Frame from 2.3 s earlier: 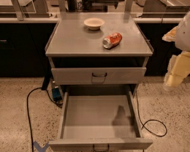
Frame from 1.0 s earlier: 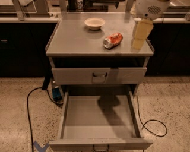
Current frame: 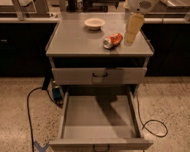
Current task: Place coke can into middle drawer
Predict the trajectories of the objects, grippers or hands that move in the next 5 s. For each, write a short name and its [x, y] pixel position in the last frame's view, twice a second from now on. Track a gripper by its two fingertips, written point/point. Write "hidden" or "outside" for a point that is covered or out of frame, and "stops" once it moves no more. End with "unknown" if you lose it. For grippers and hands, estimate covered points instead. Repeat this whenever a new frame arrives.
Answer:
robot gripper: [128, 45]/[124, 6] [121, 43]/[117, 8] [118, 45]/[114, 12] [115, 49]/[114, 19] [113, 52]/[114, 25] [113, 57]/[114, 30] [113, 57]/[115, 30] [113, 55]/[114, 29] [113, 57]/[114, 31] [112, 56]/[113, 32] [112, 53]/[113, 37]

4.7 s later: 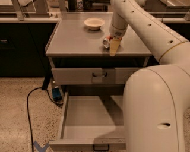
red coke can: [113, 41] [113, 43] [113, 43] [114, 41] [112, 40] [106, 50] [104, 59] [105, 64] [104, 77] [101, 94] [99, 98]
robot gripper: [112, 56]/[113, 32] [112, 52]/[113, 37] [112, 50]/[113, 40] [111, 47]/[113, 38] [108, 46]/[111, 37] [102, 56]/[105, 47] [100, 65]/[104, 56] [101, 70]/[104, 60] [99, 83]/[103, 74] [96, 99]/[100, 91] [94, 102]/[98, 95]

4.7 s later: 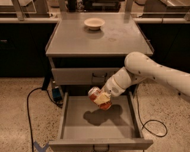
red coke can: [100, 98] [98, 98] [99, 105] [101, 115] [102, 116] [101, 114] [102, 115] [101, 119] [99, 123] [98, 125] [98, 125]
robot gripper: [95, 102]/[99, 95] [94, 102]/[98, 95] [95, 109]/[98, 102] [97, 119]/[100, 112] [97, 119]/[100, 113] [97, 116]/[100, 111] [98, 118]/[101, 112] [96, 121]/[99, 116] [94, 124]/[97, 119] [93, 126]/[96, 121] [93, 126]/[96, 121]

